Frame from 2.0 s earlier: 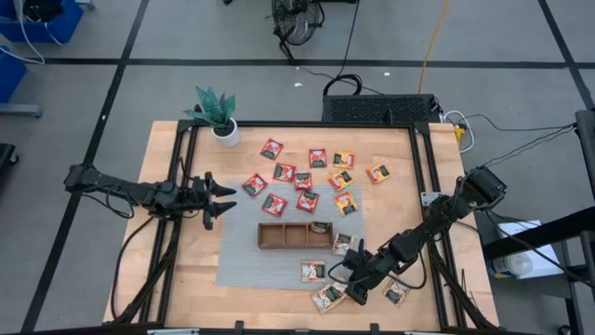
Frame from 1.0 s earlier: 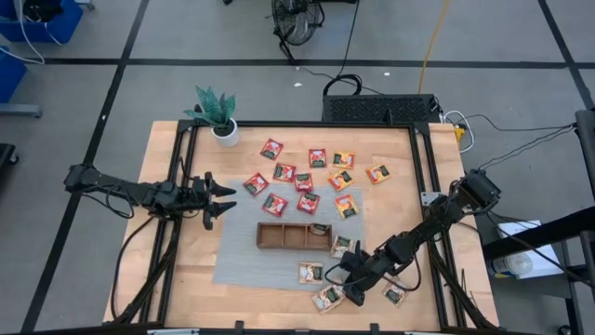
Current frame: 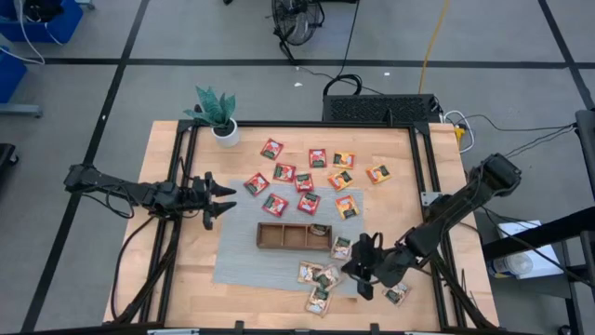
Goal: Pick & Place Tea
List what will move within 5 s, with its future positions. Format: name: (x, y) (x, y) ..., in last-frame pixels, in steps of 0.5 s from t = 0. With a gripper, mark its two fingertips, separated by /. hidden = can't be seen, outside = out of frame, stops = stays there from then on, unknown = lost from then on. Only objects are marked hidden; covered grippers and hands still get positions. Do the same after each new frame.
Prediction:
beige tea packet: (328, 277) (327, 277) (326, 277) (325, 277) (324, 277) (316, 270) (313, 255) (311, 239) stops
robot's right gripper: (340, 270)/(340, 270) (337, 278)/(336, 268) (337, 280)/(329, 265) (335, 278)/(328, 264) (333, 275)/(330, 269) (329, 263)/(329, 263) (312, 232)/(312, 232) (315, 232)/(315, 231) (314, 236)/(316, 230) (318, 236)/(319, 230) (319, 237)/(321, 229)

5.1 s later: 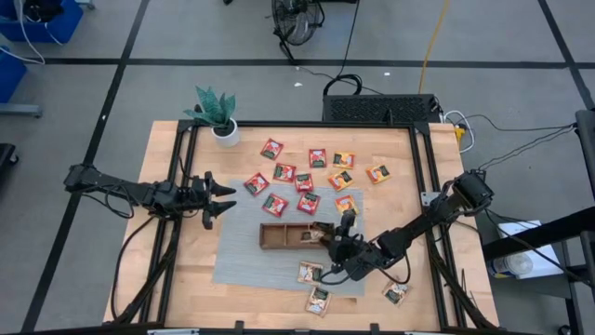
robot's right gripper: (319, 238)/(321, 229) (321, 237)/(324, 226) (320, 231)/(319, 219) (315, 234)/(311, 224) (316, 236)/(311, 226) (320, 235)/(317, 229) (321, 239)/(321, 239) (321, 231)/(321, 231) (321, 230)/(321, 230) stops

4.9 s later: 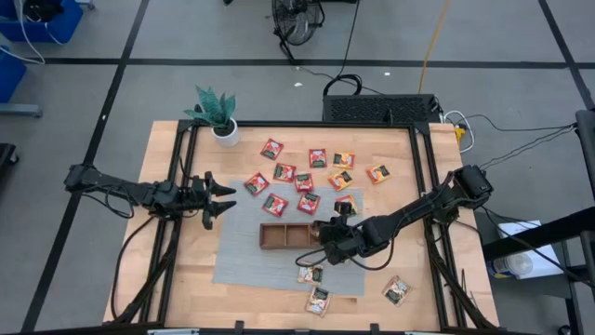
robot's right gripper: (323, 226)/(324, 222) (323, 224)/(323, 218) (319, 234)/(319, 234) (322, 243)/(322, 243) (321, 240)/(321, 240) (322, 238)/(322, 238) (322, 234)/(322, 234) (323, 233)/(323, 233) (341, 250)/(341, 248) (346, 258)/(346, 241) (350, 261)/(349, 245)

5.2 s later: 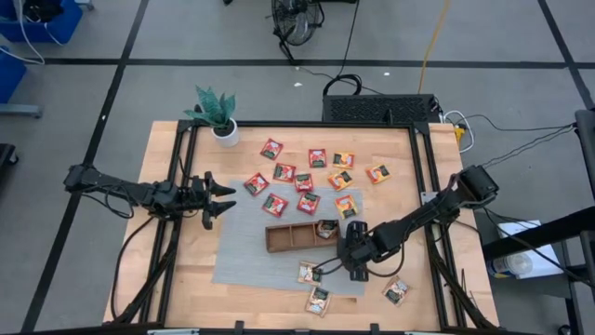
robot's right gripper: (352, 259)/(352, 245) (352, 252)/(352, 251) (342, 230)/(342, 230) (326, 227)/(326, 227) (327, 227)/(327, 227) (327, 224)/(325, 218) (323, 235)/(322, 231) (327, 239)/(327, 239) (329, 238)/(329, 238) (330, 235)/(330, 235) (326, 230)/(326, 230)

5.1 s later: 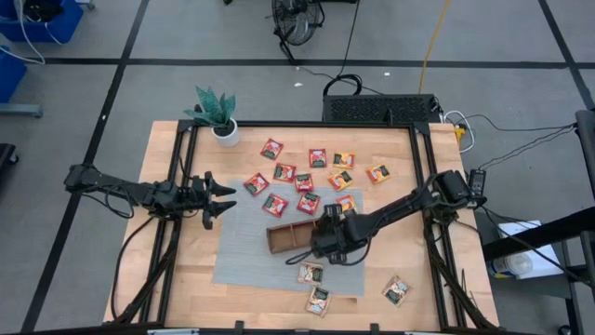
beige tea packet: (396, 291) (396, 291) (396, 291) (396, 291) (396, 291) (395, 292) (391, 291) (372, 268) (342, 234) (326, 233) (327, 231)
robot's right gripper: (326, 230)/(326, 230) (325, 231)/(325, 231) (348, 241)/(348, 241) (356, 293)/(355, 290) (400, 290)/(402, 279) (401, 295)/(405, 287) (400, 282)/(401, 280) (370, 273)/(370, 273) (343, 231)/(343, 231) (326, 228)/(326, 228) (331, 228)/(331, 228)

